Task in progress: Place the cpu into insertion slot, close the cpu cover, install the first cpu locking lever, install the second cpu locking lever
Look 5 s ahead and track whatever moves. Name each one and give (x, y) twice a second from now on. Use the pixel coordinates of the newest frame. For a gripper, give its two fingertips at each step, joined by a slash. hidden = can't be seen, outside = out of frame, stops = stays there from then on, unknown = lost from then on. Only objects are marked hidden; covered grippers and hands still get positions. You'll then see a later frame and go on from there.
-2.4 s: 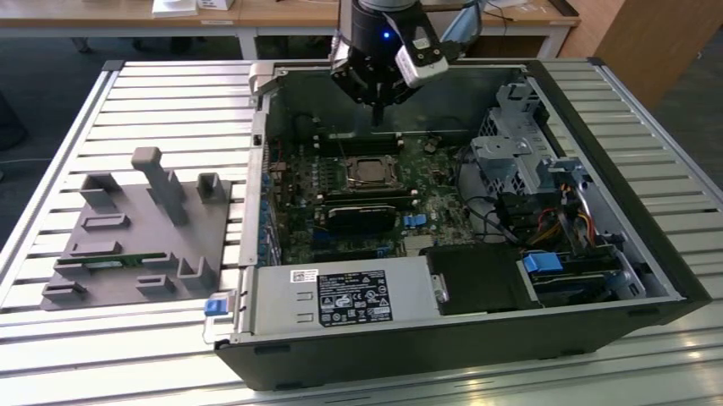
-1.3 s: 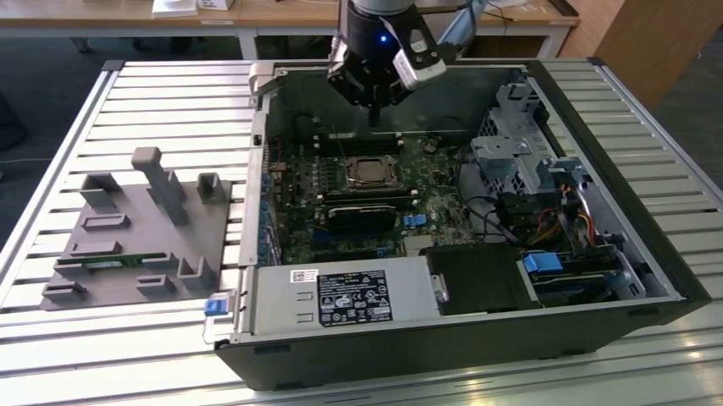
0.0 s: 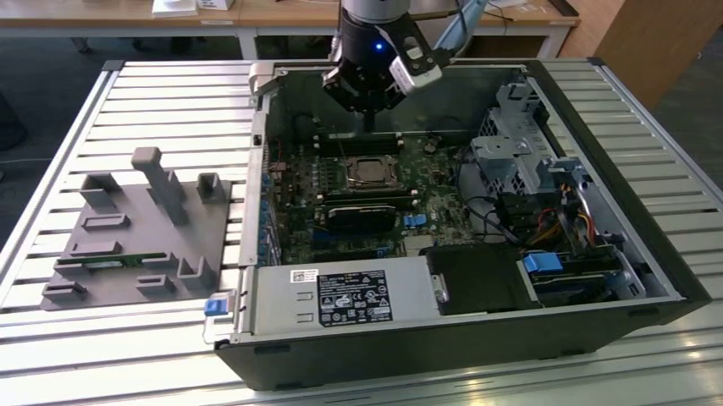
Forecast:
gripper: (367, 135)/(367, 135) (367, 136)/(366, 136) (366, 137)/(366, 137) (366, 138)/(365, 138) (365, 138)/(365, 138) (363, 139)/(363, 139) (363, 139)/(362, 139) (358, 139)/(358, 139) (353, 139)/(352, 139) (351, 141)/(350, 141) (347, 143)/(347, 143)

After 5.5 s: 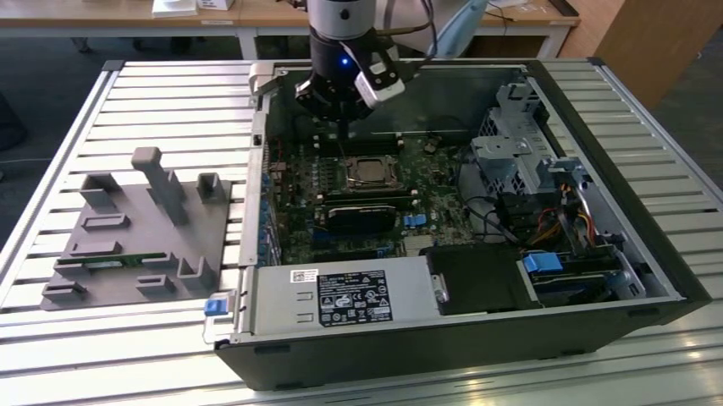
metal cpu locking lever: (341, 148) (341, 148) (341, 148) (341, 148) (341, 148) (341, 148) (341, 148) (342, 147) (343, 147) (349, 146) (361, 148)
gripper: (343, 143)/(343, 143) (339, 144)/(338, 144) (336, 145)/(336, 145) (333, 146)/(333, 146) (331, 145)/(330, 145) (329, 144)/(329, 144) (328, 142)/(328, 142) (329, 141)/(328, 141) (334, 140)/(334, 140) (344, 140)/(344, 140) (357, 140)/(356, 141)

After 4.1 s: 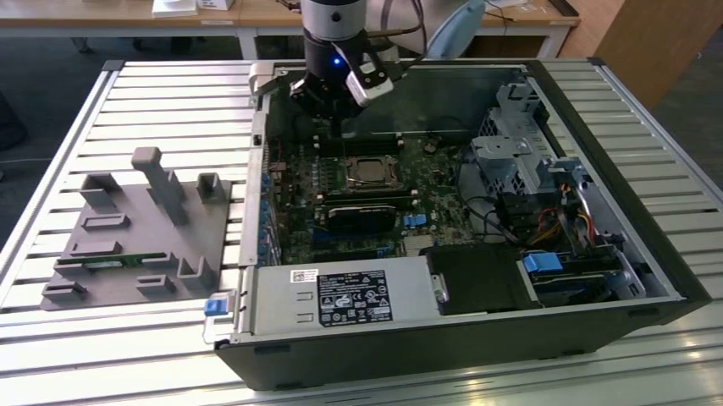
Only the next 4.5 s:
metal cpu locking lever: (343, 147) (352, 146) (364, 149) stops
gripper: (336, 140)/(335, 140) (347, 140)/(346, 140) (358, 141)/(358, 141) (358, 142)/(358, 142) (358, 143)/(357, 143) (359, 143)/(358, 143) (362, 144)/(362, 144) stops

